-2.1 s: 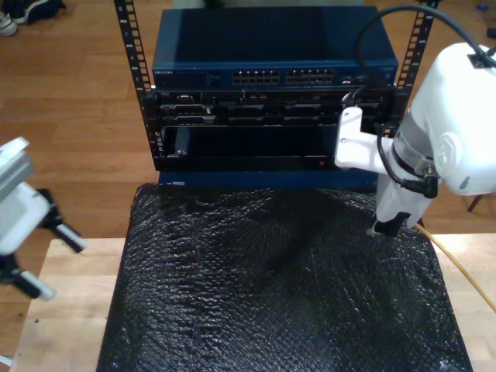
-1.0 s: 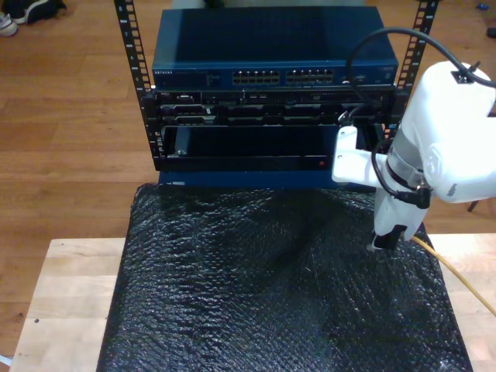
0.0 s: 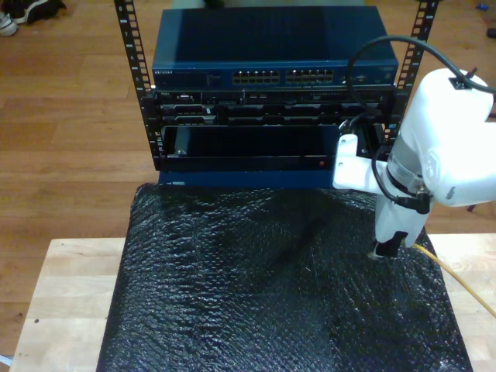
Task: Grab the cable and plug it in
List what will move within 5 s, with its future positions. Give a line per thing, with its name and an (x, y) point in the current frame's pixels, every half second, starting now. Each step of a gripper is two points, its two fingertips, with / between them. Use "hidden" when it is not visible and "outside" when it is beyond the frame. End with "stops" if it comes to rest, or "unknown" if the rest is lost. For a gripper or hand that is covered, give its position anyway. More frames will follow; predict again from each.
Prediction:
yellow ethernet cable: (442, 263) (440, 281) (438, 277) (435, 263) (428, 222) (422, 211) (419, 219) (417, 214) (414, 209) (412, 205) (407, 196)
robot's right gripper: (386, 251)/(387, 245) (386, 269)/(387, 263) (389, 282)/(389, 276) (370, 223)/(371, 218) (368, 147)/(368, 140) (353, 109)/(352, 102) (334, 113)/(333, 106) (311, 121)/(309, 115) (303, 97)/(302, 91) (312, 80)/(312, 73) (316, 61)/(317, 55)

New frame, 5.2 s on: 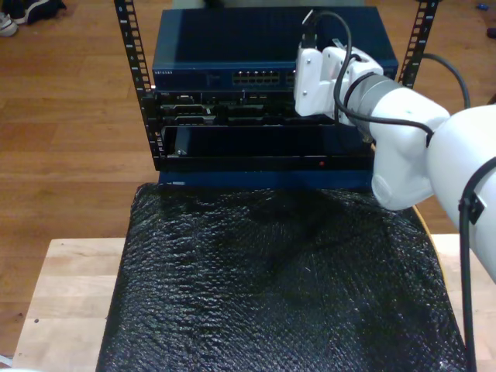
yellow ethernet cable: (405, 192) (407, 198) (411, 202) (414, 205) (416, 208) (418, 211) (414, 211) stops
robot's right gripper: (316, 66)/(317, 60) (324, 58)/(325, 52) (335, 65)/(336, 60) (340, 74)/(341, 69) (353, 86)/(355, 81) (354, 89)/(355, 84) (342, 89)/(343, 84) (337, 87)/(338, 82) stops

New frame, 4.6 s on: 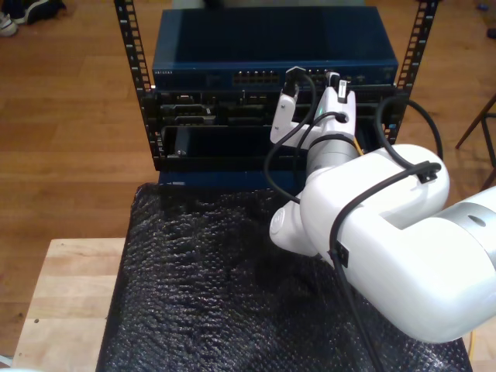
robot's right gripper: (335, 87)/(337, 82) (334, 88)/(336, 83) (336, 87)/(337, 82) (335, 84)/(337, 79) (335, 85)/(336, 81) (335, 86)/(336, 81) (335, 86)/(336, 81) (334, 82)/(335, 77) (332, 80)/(333, 75) (333, 83)/(336, 74) (334, 87)/(338, 70)

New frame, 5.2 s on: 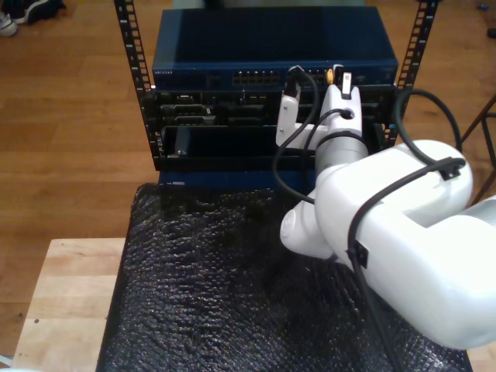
robot's right gripper: (338, 93)/(341, 75) (338, 113)/(342, 86) (350, 115)/(354, 80) (421, 125)/(416, 85) outside/(494, 134) outside outside outside outside outside outside

